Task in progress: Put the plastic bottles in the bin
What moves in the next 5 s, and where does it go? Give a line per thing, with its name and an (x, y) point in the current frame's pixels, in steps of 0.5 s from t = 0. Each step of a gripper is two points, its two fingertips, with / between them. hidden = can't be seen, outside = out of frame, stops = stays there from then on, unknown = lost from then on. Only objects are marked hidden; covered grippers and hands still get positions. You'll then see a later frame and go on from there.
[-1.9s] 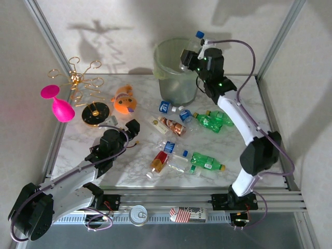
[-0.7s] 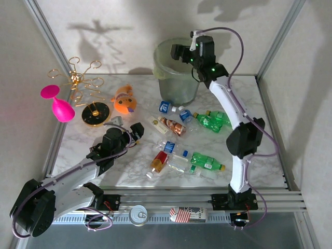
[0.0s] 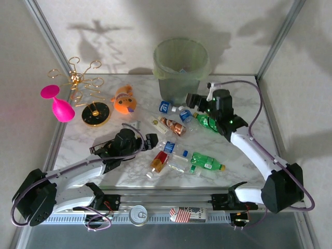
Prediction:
bottle with red and amber label: (158, 163) (158, 163) (159, 164) (157, 163) (153, 162) (151, 159) (161, 121) (170, 83) (176, 61) (177, 76) (177, 91)
robot's left gripper: (140, 137)/(155, 136) (146, 154)/(162, 157) (148, 156)/(164, 160) (148, 157)/(162, 160) (148, 158)/(159, 160) (148, 154)/(158, 155) (152, 127)/(161, 127) (164, 80)/(174, 80) (177, 49)/(187, 50) (170, 52)/(181, 50) (171, 52)/(187, 50)
robot's right gripper: (190, 95)/(207, 97) (196, 112)/(212, 116) (194, 111)/(209, 115) (193, 111)/(209, 115) (193, 111)/(209, 115) (193, 111)/(209, 115) (193, 112)/(208, 116) (195, 115)/(210, 118) (196, 116)/(211, 120) stops

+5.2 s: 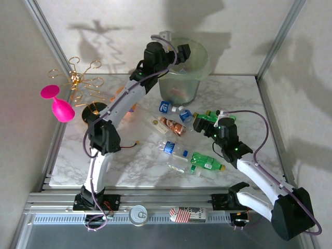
green bottle with yellow cap: (208, 122) (208, 122) (208, 122) (208, 123) (208, 124) (206, 124) (205, 123) (207, 110) (208, 91) (198, 64) (189, 50)
robot's left gripper: (171, 48)/(188, 46) (166, 64)/(183, 67) (145, 108)/(160, 106) (143, 123)/(156, 118) (146, 123)/(159, 118) (148, 122)/(161, 117) (149, 121)/(161, 117) (149, 121)/(161, 116) (145, 123)/(157, 118) (137, 125)/(150, 120) (132, 126)/(146, 120)
robot's right gripper: (197, 120)/(212, 124) (195, 123)/(211, 127) (195, 116)/(212, 116) (199, 118)/(211, 116) (201, 125)/(213, 125) (201, 128)/(213, 128) (201, 127)/(211, 127) (201, 118)/(211, 118) (203, 98)/(213, 99) (193, 66)/(202, 67) (180, 52)/(189, 53)

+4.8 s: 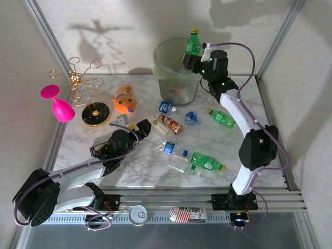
green bottle with yellow cap: (192, 48) (184, 54) (176, 61) (177, 62) (171, 72) hidden hidden hidden hidden hidden hidden
robot's left gripper: (134, 125)/(147, 120) (131, 126)/(144, 121) (131, 126)/(144, 120) (131, 125)/(144, 120) (143, 121)/(156, 116) (150, 119)/(163, 114) (151, 120)/(164, 115) (141, 117)/(154, 110) (139, 120)/(151, 113) stops
robot's right gripper: (186, 56)/(195, 57) (175, 52)/(184, 53) (172, 50)/(186, 50) (183, 58)/(201, 57) (199, 99)/(217, 100) (210, 115)/(228, 119) (220, 108)/(236, 113) (215, 111)/(230, 116) (211, 117)/(226, 121) (211, 121)/(225, 125) (214, 120)/(225, 124)

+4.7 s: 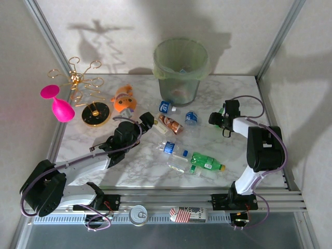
green bottle with yellow cap: (220, 116) (222, 113) (223, 111) (220, 98) (206, 69) (190, 51) (181, 52) (177, 63) stops
robot's left gripper: (137, 122)/(150, 114) (137, 123)/(149, 115) (136, 124)/(148, 116) (133, 126)/(145, 118) (124, 128)/(135, 120) (119, 130)/(130, 121) (118, 131)/(129, 122) (117, 131)/(128, 122) (128, 132)/(139, 123) (145, 127)/(157, 116) (149, 130)/(161, 118)
robot's right gripper: (212, 120)/(224, 123) (213, 121)/(227, 125) (216, 119)/(225, 123) (215, 104)/(224, 107) (199, 74)/(209, 76) (180, 55)/(190, 56) (175, 52)/(188, 55) (175, 52)/(192, 54) (187, 69)/(205, 68) (191, 104)/(207, 104) (191, 117)/(207, 118)

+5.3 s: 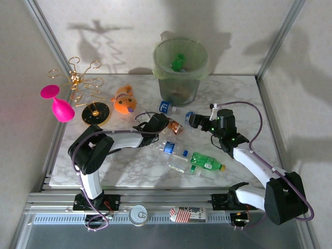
clear bottle with cream label: (159, 126) (158, 126) (147, 128) (147, 128) (147, 125) (146, 122) (154, 94) (161, 66) (171, 45) (178, 51) (184, 67)
robot's left gripper: (150, 130)/(163, 119) (149, 129)/(159, 119) (136, 129)/(144, 120) (137, 132)/(148, 122) (140, 130)/(148, 122) (141, 121)/(149, 114) (141, 102)/(150, 96) (152, 63)/(161, 58) (169, 41)/(178, 36) (173, 46)/(181, 42) (168, 47)/(184, 39)
robot's right gripper: (191, 116)/(206, 117) (191, 116)/(206, 118) (191, 116)/(206, 118) (191, 116)/(205, 118) (191, 116)/(205, 118) (190, 117)/(205, 119) (190, 117)/(205, 119) (190, 119)/(205, 121) (190, 124)/(203, 127) (191, 127)/(204, 130) (192, 127)/(205, 130)

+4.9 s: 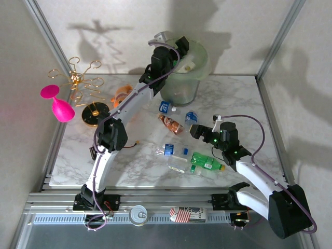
clear bottle with cream label: (184, 66) (185, 72) stops
blue-label bottle with white cap: (191, 122) (191, 122) (191, 122) (191, 122) (191, 122) (193, 123) (195, 122) (199, 119) (202, 109) (192, 70) (183, 43)
robot's left gripper: (168, 46)/(184, 38) (162, 53)/(178, 47) (142, 87)/(157, 82) (135, 124)/(148, 117) (138, 125)/(150, 118) (139, 126)/(151, 118) (140, 126)/(151, 118) (145, 126)/(156, 117) (150, 123)/(162, 114) (145, 127)/(157, 120) (131, 130)/(143, 122)
robot's right gripper: (192, 127)/(204, 130) (192, 129)/(205, 133) (188, 121)/(202, 126) (184, 116)/(198, 121) (184, 120)/(197, 123) (187, 123)/(198, 125) (190, 123)/(199, 125) (193, 121)/(202, 122) (196, 111)/(204, 112) (186, 72)/(195, 72) (176, 45)/(185, 46)

